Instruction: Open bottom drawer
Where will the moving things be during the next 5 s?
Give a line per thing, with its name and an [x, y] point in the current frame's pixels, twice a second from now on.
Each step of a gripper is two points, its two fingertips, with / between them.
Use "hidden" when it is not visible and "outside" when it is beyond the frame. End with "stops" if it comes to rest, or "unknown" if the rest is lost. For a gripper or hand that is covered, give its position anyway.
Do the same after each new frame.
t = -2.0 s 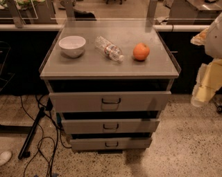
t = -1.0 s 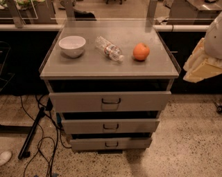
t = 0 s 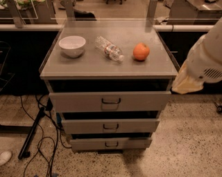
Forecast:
robot gripper with yellow fingers: [173, 82]/[174, 90] [164, 94]/[164, 101] [155, 105]/[155, 112] [150, 112]/[150, 119] [143, 116]/[143, 122] [138, 118]/[137, 123] [135, 121]/[134, 126] [132, 125]/[131, 130] [131, 130]/[130, 135] [131, 132]/[130, 137] [131, 133]/[130, 138]

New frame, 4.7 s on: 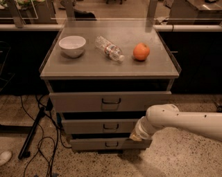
robot gripper with yellow fingers: [131, 133]/[130, 138] [131, 133]/[130, 138] [134, 127]/[129, 145] [136, 121]/[128, 154] [135, 124]/[127, 157] [135, 128]/[127, 159] [135, 134]/[127, 162] [133, 137]/[126, 164] [132, 140]/[125, 166] [133, 140]/[125, 165] [134, 140]/[127, 164]

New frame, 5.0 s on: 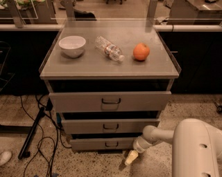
grey drawer with black handle: [111, 142] [111, 142] [111, 142] [111, 142] [111, 142] [111, 142] [111, 142] [111, 143] [111, 146] [111, 148] [111, 150]
robot gripper with yellow fingers: [134, 140]/[127, 164] [134, 139]/[127, 162] [134, 138]/[127, 160] [135, 137]/[127, 161] [134, 136]/[126, 160] [133, 136]/[125, 158] [132, 136]/[124, 158] [132, 137]/[125, 159] [133, 141]/[126, 162] [134, 144]/[128, 165] [136, 148]/[130, 169]

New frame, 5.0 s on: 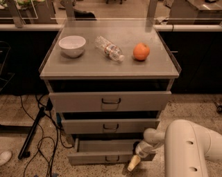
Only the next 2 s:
grey drawer with black handle: [111, 150] [112, 152] [111, 156] [111, 157] [112, 160]
robot gripper with yellow fingers: [136, 148]/[130, 169] [138, 152]/[132, 173] [144, 158]/[138, 176] [145, 159]/[140, 176] [148, 164]/[144, 176]

